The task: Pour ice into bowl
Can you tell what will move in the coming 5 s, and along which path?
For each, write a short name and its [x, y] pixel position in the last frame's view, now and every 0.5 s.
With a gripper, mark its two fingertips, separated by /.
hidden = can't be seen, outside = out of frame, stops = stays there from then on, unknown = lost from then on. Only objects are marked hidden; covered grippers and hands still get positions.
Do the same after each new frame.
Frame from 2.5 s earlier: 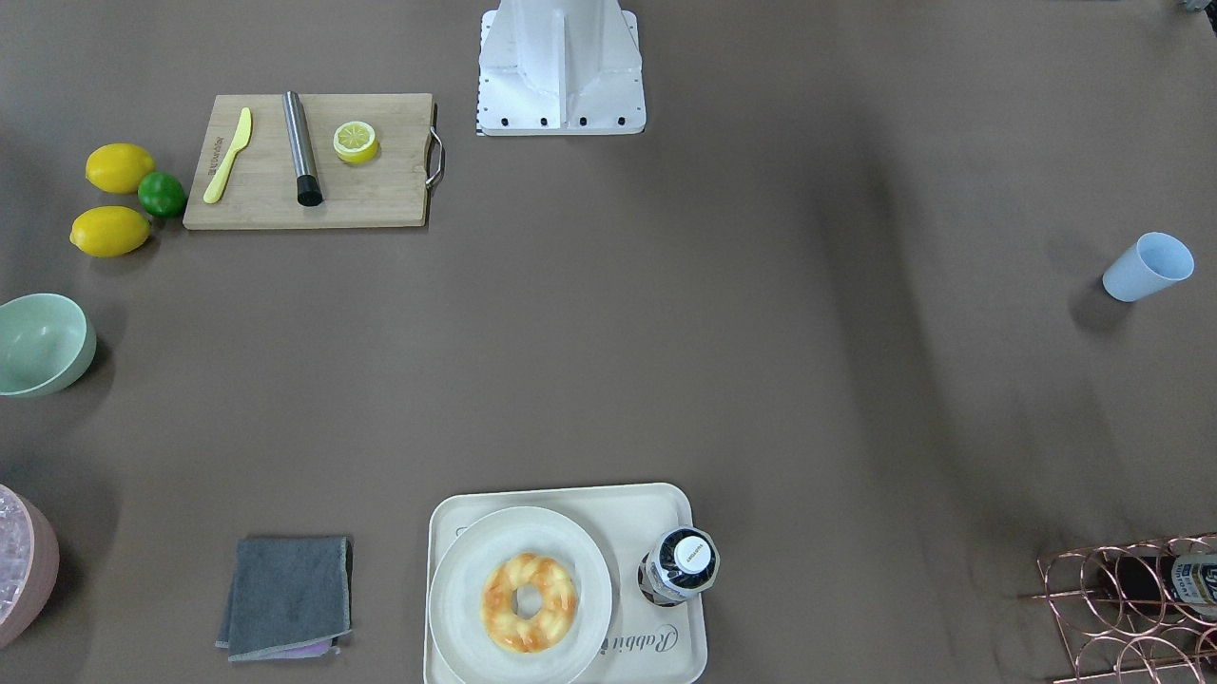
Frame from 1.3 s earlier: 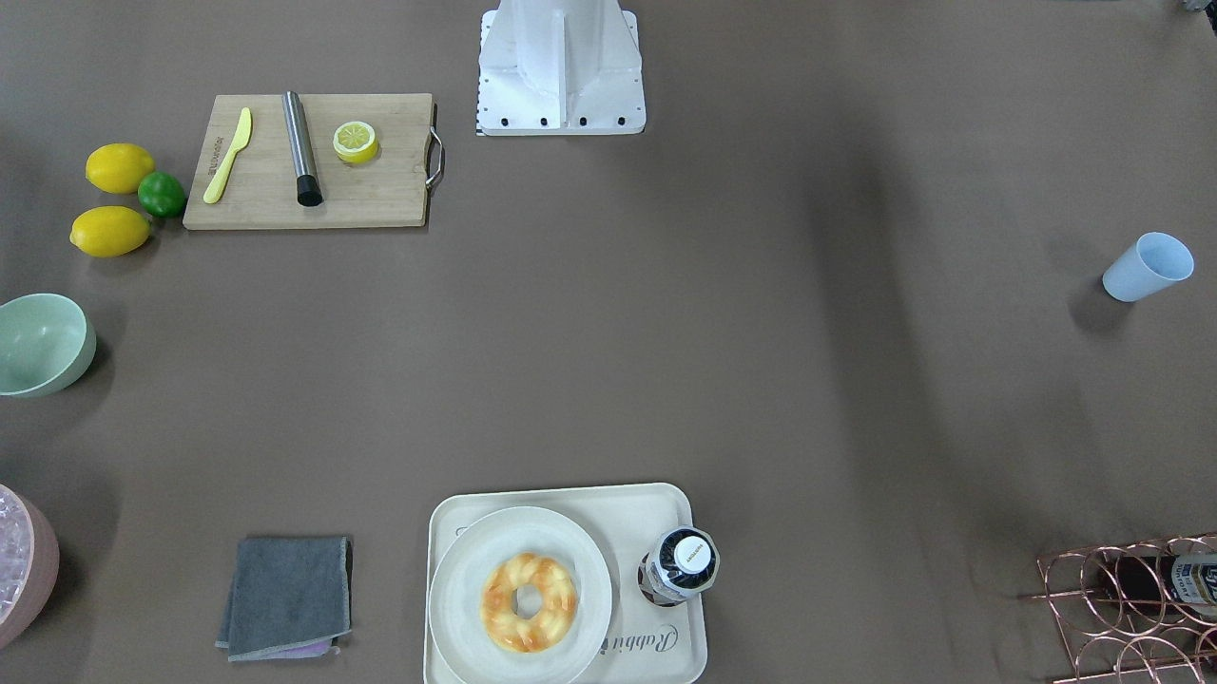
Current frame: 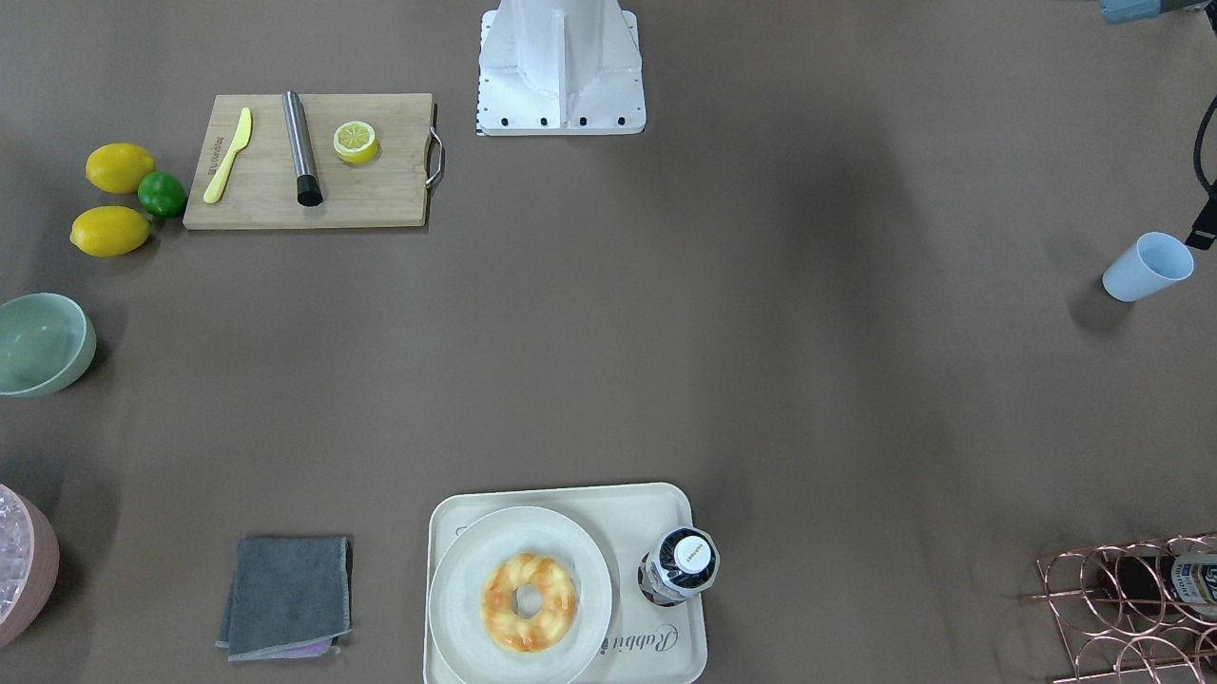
mint green bowl: [38, 344] [38, 344] [38, 343] [36, 339] [39, 337] [61, 341] [132, 352] [231, 367] [341, 371] [485, 342] [629, 312]
robot's left gripper: outside/[1201, 245] [1166, 207]/[1148, 263] [1142, 208]/[1131, 266] [1112, 224]/[1101, 284] [1111, 236]/[1102, 295] [1123, 229]/[1114, 289] [1113, 234]/[1109, 294] [1106, 238]/[1111, 297] [1112, 237]/[1120, 294] [1119, 239]/[1127, 296] [1137, 244]/[1146, 301]
robot's right gripper: outside [16, 374]/outside [12, 348]/outside [5, 346]/outside outside [12, 351]/[7, 352] [45, 360]/[41, 360] [130, 361]/[125, 361] [288, 388]/[283, 388] [492, 371]/[488, 371] [622, 325]/[618, 325]

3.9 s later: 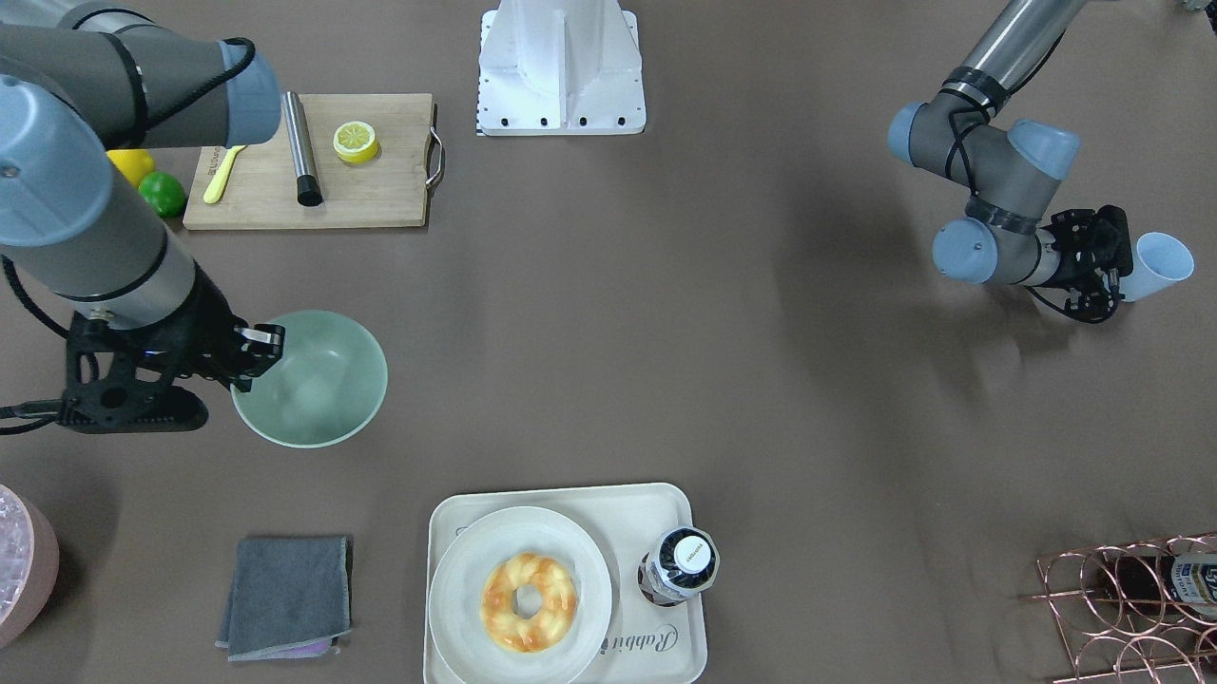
mint green bowl: [308, 378] [452, 348] [596, 319] [733, 291] [740, 294] [747, 297] stops
light blue cup: [1147, 268] [1149, 267] [1152, 265] [1154, 265] [1152, 272] [1150, 280] [1134, 286] [1097, 288] [1059, 290] [979, 282] [879, 268]
robot's left gripper: [1111, 237]/[1119, 294] [1117, 238]/[1124, 295] [1132, 245]/[1141, 301] [1149, 244]/[1157, 295] [1148, 251]/[1154, 294] [1146, 262]/[1148, 306] [1120, 280]/[1120, 325] [1079, 308]/[1076, 354] [1051, 298]/[1044, 345] [962, 275]/[949, 321] [863, 263]/[848, 308]
robot's right gripper: [244, 382]/[239, 382] [453, 378]/[448, 378] [596, 337]/[592, 337] [682, 291]/[678, 291] [716, 293]/[713, 294] [710, 303]/[706, 303] [704, 314]/[698, 315] [730, 323]/[681, 329] [671, 388]/[588, 404] [399, 456]/[301, 489] [56, 450]/outside

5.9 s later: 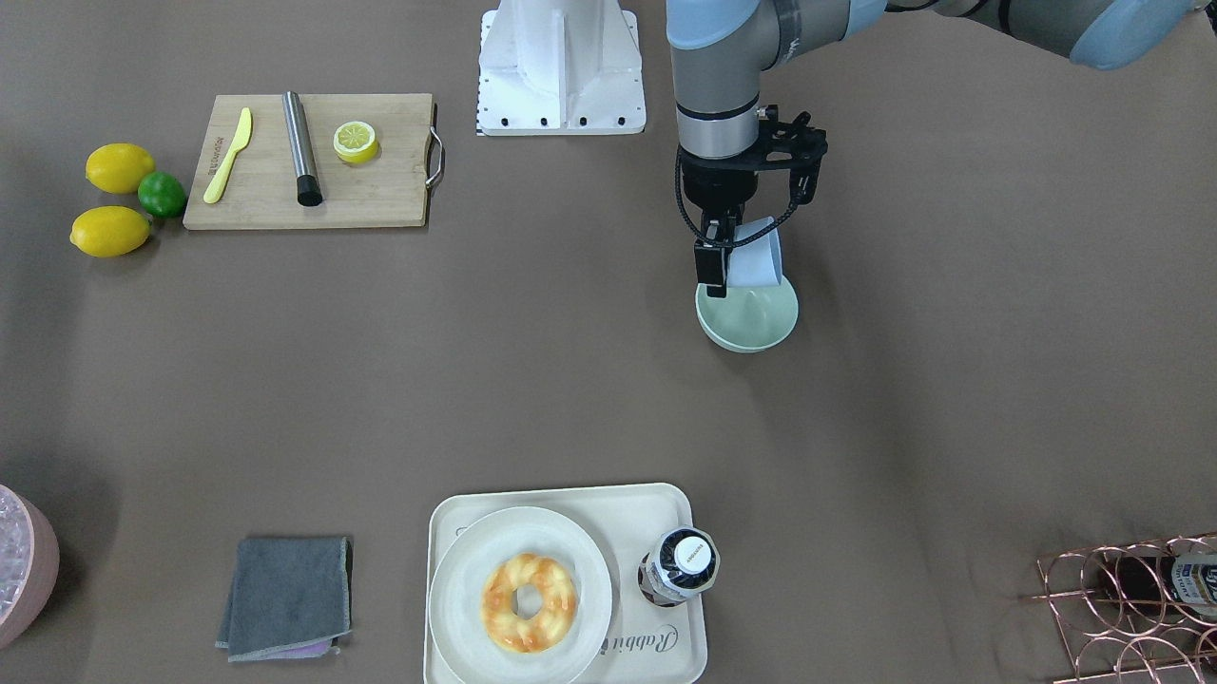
light blue cup: [755, 255] [740, 268] [725, 282] [716, 291] [720, 294] [731, 292] [745, 289] [759, 286] [884, 281] [1044, 275] [1147, 272]
robot's left gripper: [730, 258]/[719, 295] [698, 275]/[692, 310] [682, 277]/[681, 313] [688, 289]/[694, 326] [687, 292]/[700, 328] [675, 296]/[693, 331] [665, 295]/[682, 329] [713, 287]/[726, 324] [827, 281]/[839, 323] [1013, 268]/[1026, 316] [1157, 252]/[1166, 303]

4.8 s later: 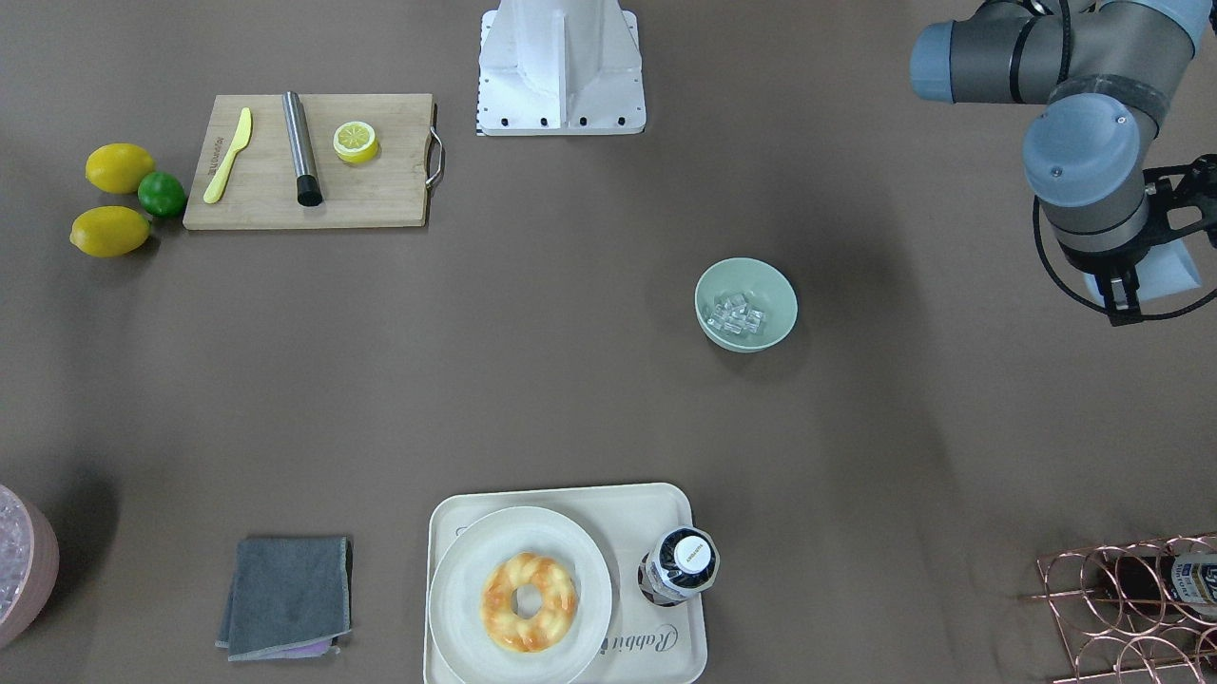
mint green bowl: [745, 306] [745, 306] [745, 306] [745, 306] [745, 306] [745, 306] [746, 306] [752, 303] [719, 307] [648, 316] [576, 325]
light blue cup: [1147, 272] hidden hidden hidden [1147, 272] [1140, 272] [1132, 272] [1122, 273] [1114, 273] [1109, 271] [1104, 270]
clear ice cubes: [736, 315] [736, 315] [736, 315] [736, 315] [736, 315] [736, 315] [737, 315] [742, 314] [712, 317] [643, 325] [575, 333]
robot's left gripper: [1113, 261]/[1123, 311] [1214, 245]/outside [1204, 243]/[1210, 292] [1163, 250]/[1168, 295] [1137, 254]/[1142, 298] [1132, 254]/[1136, 298] [1130, 253]/[1133, 298] [1128, 252]/[1132, 300] [1124, 248]/[1127, 308] [1116, 255]/[1115, 316] [1113, 241]/[1112, 303]
robot's right gripper: outside [59, 404]/outside [325, 391]/[240, 378] [554, 322]/[475, 315] [664, 298]/[592, 295] [704, 296]/[638, 297] [733, 298]/[670, 302] [721, 305]/[693, 307] [708, 311]/[705, 311] [678, 319]/[675, 319] [545, 343]/[541, 344]

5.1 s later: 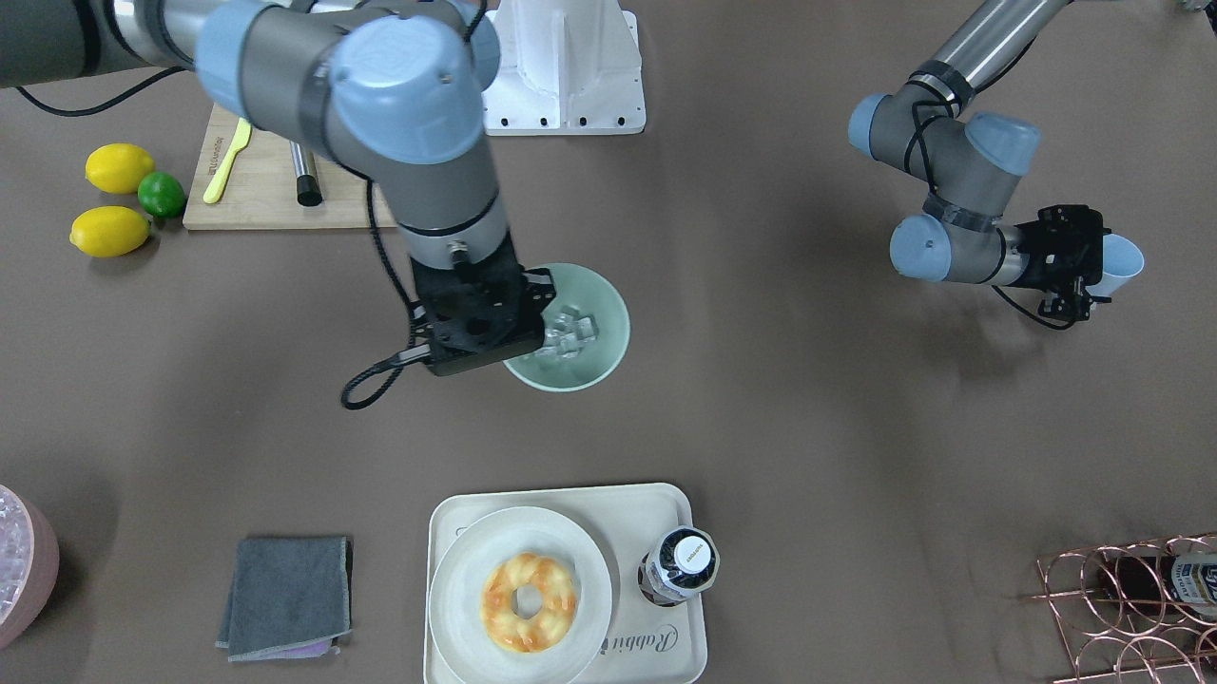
mint green bowl: [563, 327] [354, 322] [144, 317] [2, 313] hidden hidden hidden hidden hidden hidden hidden
clear ice cubes: [563, 334] [358, 331] [153, 327] [13, 325] hidden hidden hidden hidden hidden hidden hidden
robot's left gripper: [1107, 234]/[1106, 296] [1073, 186]/[1066, 253] [1102, 198]/[1073, 271] outside/[1205, 307] outside outside outside outside outside outside outside
robot's right gripper: [502, 348]/[498, 349] [242, 373]/[238, 374] outside outside outside outside outside outside outside outside outside

